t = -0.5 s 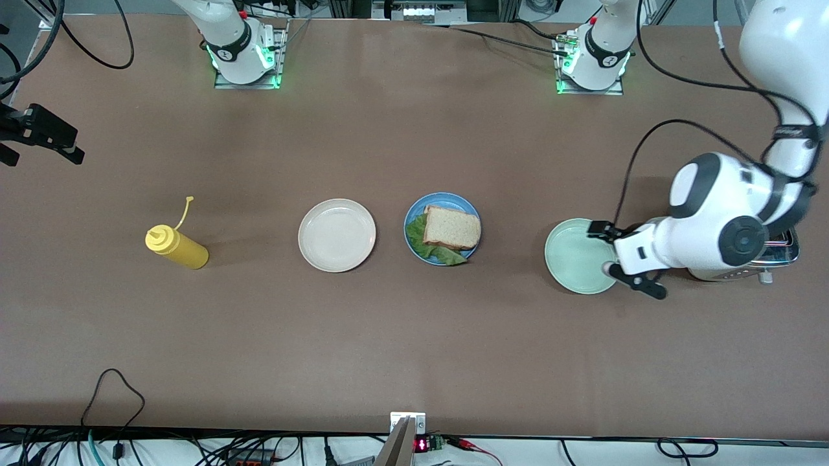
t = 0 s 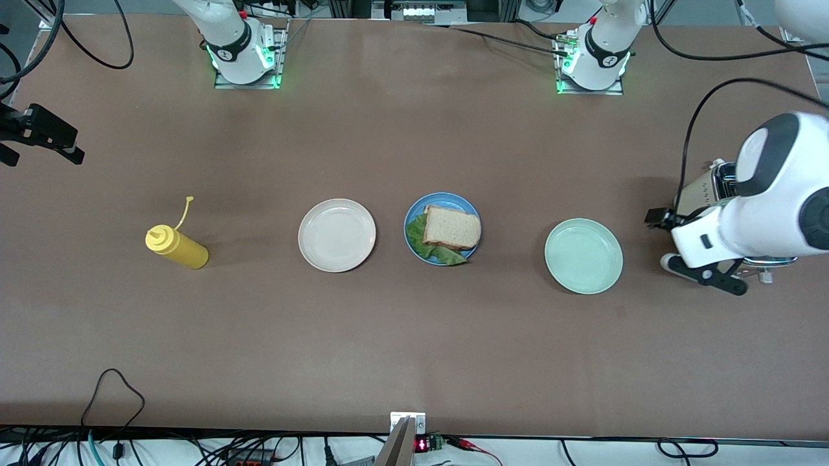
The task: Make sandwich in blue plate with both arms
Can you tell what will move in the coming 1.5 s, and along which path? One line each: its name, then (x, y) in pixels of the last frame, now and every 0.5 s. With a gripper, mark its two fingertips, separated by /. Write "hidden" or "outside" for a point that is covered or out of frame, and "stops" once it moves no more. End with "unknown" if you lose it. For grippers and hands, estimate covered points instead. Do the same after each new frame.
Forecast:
robot's left gripper: (652, 224)/(695, 240) (628, 213)/(672, 230) (696, 199)/(752, 207) (696, 174)/(749, 180)

